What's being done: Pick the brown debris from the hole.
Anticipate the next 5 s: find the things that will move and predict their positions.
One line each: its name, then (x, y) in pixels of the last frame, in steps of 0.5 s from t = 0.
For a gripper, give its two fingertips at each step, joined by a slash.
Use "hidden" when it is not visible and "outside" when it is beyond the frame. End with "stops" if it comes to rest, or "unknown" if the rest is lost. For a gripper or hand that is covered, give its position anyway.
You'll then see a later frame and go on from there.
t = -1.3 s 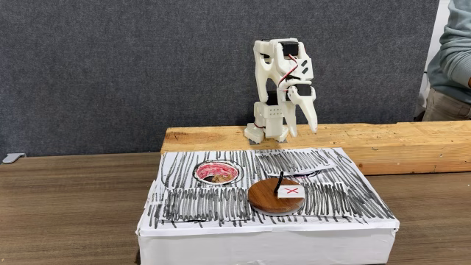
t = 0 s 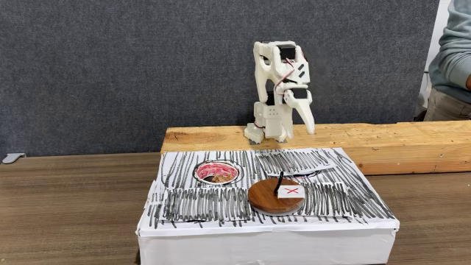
brown debris: (219, 180) (219, 180) (219, 180) (219, 180) (219, 180) (219, 180) (217, 180) (216, 180) (215, 170) (226, 142) (288, 101)
white robot gripper: (312, 133)/(291, 138) (210, 109)/(218, 125) (202, 167)/(219, 162) (213, 177)/(229, 168) (222, 179)/(233, 169) (219, 185)/(231, 177) (210, 184)/(227, 180) (205, 184)/(224, 181) (208, 176)/(222, 172) (225, 150)/(232, 146) (292, 110)/(291, 111)

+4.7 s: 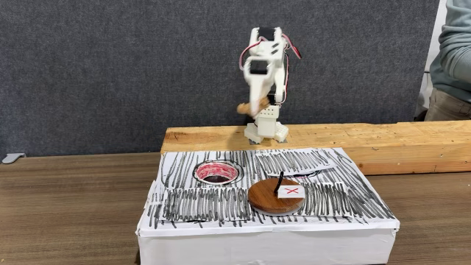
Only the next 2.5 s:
brown debris: (252, 107) (312, 98) (311, 99) (335, 181) (343, 188) (343, 188)
white robot gripper: (254, 116)/(257, 115) (317, 106)/(313, 109) (322, 103)/(313, 109) (338, 90)/(309, 117) (338, 96)/(306, 124) (338, 96)/(306, 124)

